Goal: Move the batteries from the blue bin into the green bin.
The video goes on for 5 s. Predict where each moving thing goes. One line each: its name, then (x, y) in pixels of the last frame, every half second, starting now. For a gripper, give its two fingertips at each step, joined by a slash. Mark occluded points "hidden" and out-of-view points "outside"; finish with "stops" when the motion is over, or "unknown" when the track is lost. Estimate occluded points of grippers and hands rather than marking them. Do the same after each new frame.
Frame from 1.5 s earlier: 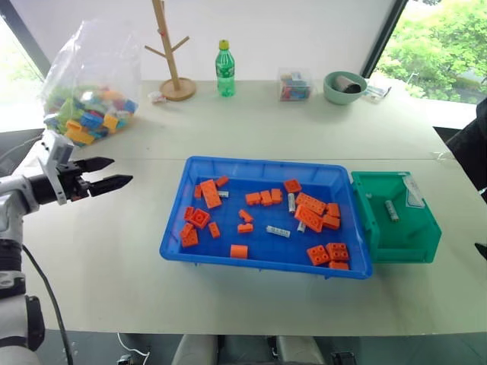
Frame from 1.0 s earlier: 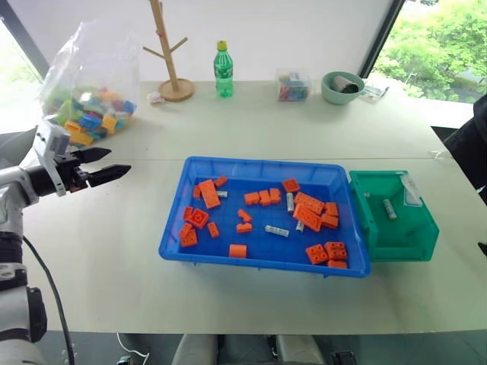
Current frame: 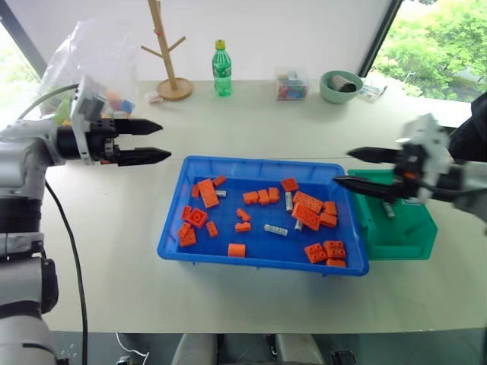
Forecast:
grey battery: (216, 193) hidden hidden hidden hidden hidden (199, 187) (203, 190) (204, 190) (204, 186) (203, 174)
grey battery: (275, 230) (272, 228) (268, 227) stops
grey battery: (288, 202) hidden hidden hidden hidden hidden hidden hidden hidden hidden (279, 198)
grey battery: (300, 221) hidden hidden hidden hidden hidden hidden hidden hidden hidden (291, 216)
long orange brick: (208, 193) (204, 193) (201, 194) (198, 194) (196, 193) (192, 193) (185, 194) stops
long orange brick: (306, 217) hidden hidden hidden hidden hidden (295, 211) hidden hidden hidden (296, 211)
left gripper: (163, 128)/(172, 154) (155, 138)/(160, 166) (147, 147)/(149, 177) (140, 155)/(139, 187) (141, 160)/(139, 192) (141, 159)/(139, 192) (142, 160)/(140, 192) (145, 157)/(143, 189) (146, 156)/(145, 188) stops
right gripper: (345, 153)/(332, 179) (286, 163)/(278, 184) (226, 172)/(224, 188) (173, 187)/(177, 198) (180, 186)/(185, 196) (184, 182)/(189, 196) (185, 180)/(189, 189) (193, 181)/(195, 188) (200, 189)/(197, 201) (206, 185)/(204, 194) (205, 175)/(205, 179)

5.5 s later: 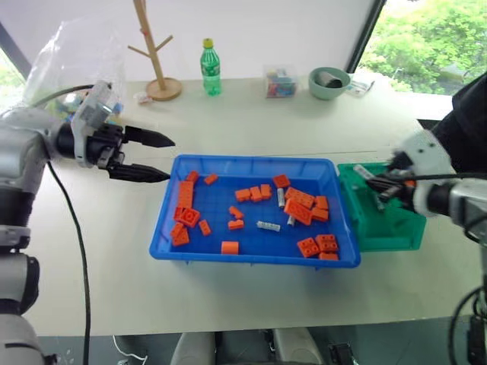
grey battery: (365, 173) (365, 220) (367, 222) hidden hidden hidden hidden hidden hidden hidden hidden
grey battery: (269, 226) (270, 226) (272, 226) (270, 226) (269, 227) (277, 173) (396, 186) (384, 220) (390, 224) hidden hidden
left gripper: (176, 144)/(170, 177) (180, 139)/(176, 171) (180, 142)/(175, 175) (180, 148)/(174, 180) (181, 148)/(175, 181) (181, 148)/(176, 181) (186, 146)/(180, 179) (189, 141)/(183, 174) (191, 140)/(185, 174) (190, 141)/(185, 175) (187, 141)/(182, 175)
right gripper: (368, 176)/(365, 181) (382, 193)/(377, 198) (304, 181)/(296, 196) (272, 212)/(267, 230) (268, 221)/(265, 229) (272, 170)/(269, 176) (394, 183)/(389, 189) (383, 147)/(364, 163) (302, 162)/(286, 176) (282, 170)/(265, 180) (285, 189)/(269, 200)

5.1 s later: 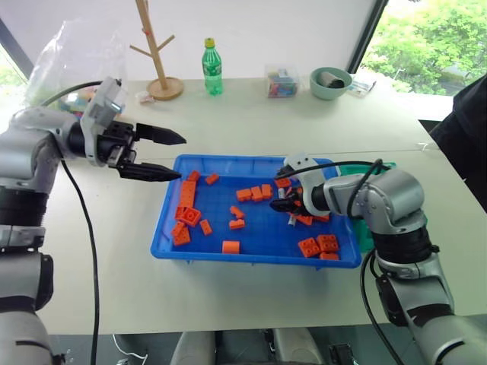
grey battery: (282, 198) (281, 198) (276, 197) (348, 150) (378, 188) (380, 220) (379, 220) (380, 220) hidden hidden hidden
grey battery: (293, 217) (294, 217) (293, 216) (301, 219) (298, 218) (297, 217) (297, 217) (292, 214) (260, 201) (213, 190) (212, 190)
long orange brick: (298, 212) (300, 214) (301, 217) (309, 218) (306, 217) (304, 217) (304, 216) (303, 218) (298, 229) stops
small orange brick: (243, 195) (245, 195) (238, 195) (243, 195) (240, 195) (239, 195) (239, 195) (239, 195) (232, 194) (205, 192) (204, 193)
small orange brick: (256, 194) (257, 194) (250, 195) (256, 195) (252, 195) (251, 195) (251, 195) (251, 195) (248, 193) (237, 182) (235, 183)
small orange brick: (266, 192) (268, 192) (261, 194) (265, 195) (262, 194) (261, 194) (261, 194) (261, 194) (265, 195) (282, 200) (282, 200)
left gripper: (186, 141)/(182, 176) (186, 142)/(182, 176) (184, 140)/(180, 173) (188, 140)/(184, 173) (193, 135)/(189, 168) (199, 129)/(195, 162) (197, 130)/(193, 163) (194, 131)/(190, 163) (194, 130)/(191, 162) (191, 125)/(190, 158) (187, 126)/(186, 159)
right gripper: (285, 193)/(269, 204) (282, 192)/(267, 200) (279, 195)/(273, 199) (347, 148)/(341, 153) (355, 166)/(346, 179) (329, 175)/(315, 197) (317, 184)/(304, 212) (308, 198)/(297, 224) (301, 210)/(295, 224) (300, 197)/(288, 225) (275, 176)/(261, 201)

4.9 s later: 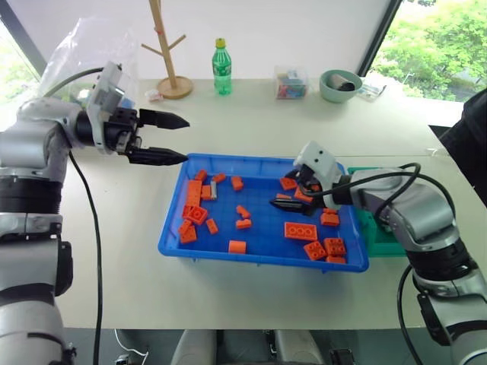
grey battery: (213, 190) (207, 191) (207, 191) (204, 191) (202, 191) (198, 187) (196, 186) (196, 186) (193, 187) (197, 185) (231, 179)
long orange brick: (193, 193) (186, 195) (186, 195) (183, 195) (182, 195) (182, 195) (182, 195) (181, 196) (180, 196) (183, 195) (186, 200)
small orange brick: (205, 192) (199, 193) (199, 193) (196, 194) (195, 194) (194, 192) (193, 192) (193, 192) (192, 191) hidden (192, 187)
left gripper: (190, 125)/(189, 158) (174, 133)/(175, 163) (157, 136)/(159, 167) (162, 136)/(163, 167) (164, 136)/(166, 167) (167, 135)/(169, 165) (169, 131)/(170, 163) (167, 129)/(168, 162) (159, 132)/(161, 165) (148, 154)/(147, 186) (158, 149)/(156, 181)
right gripper: (285, 176)/(269, 202) (237, 178)/(225, 199) (199, 179)/(195, 195) (197, 189)/(195, 203) (196, 193)/(195, 203) (201, 190)/(199, 199) (199, 189)/(198, 198) (196, 190)/(197, 198) (193, 188)/(194, 195) (196, 182)/(194, 187) (232, 177)/(229, 182)

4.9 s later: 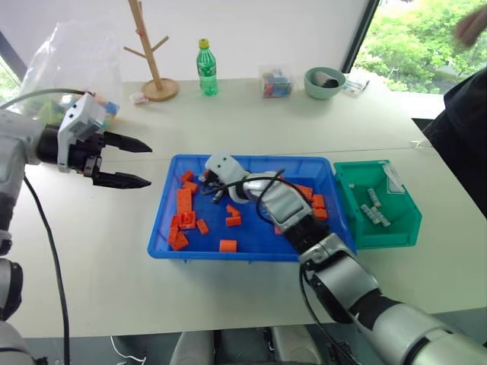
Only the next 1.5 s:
grey battery: (380, 217) (389, 222) stops
grey battery: (371, 214) (379, 219) stops
grey battery: (206, 182) (329, 170) (373, 218) (374, 222)
left gripper: (152, 151)/(151, 183) (180, 141)/(177, 174) (189, 138)/(185, 169) (182, 144)/(178, 176)
right gripper: (206, 179)/(203, 183) (334, 173)/(330, 178) (373, 208)/(368, 211) (411, 176)/(390, 199)

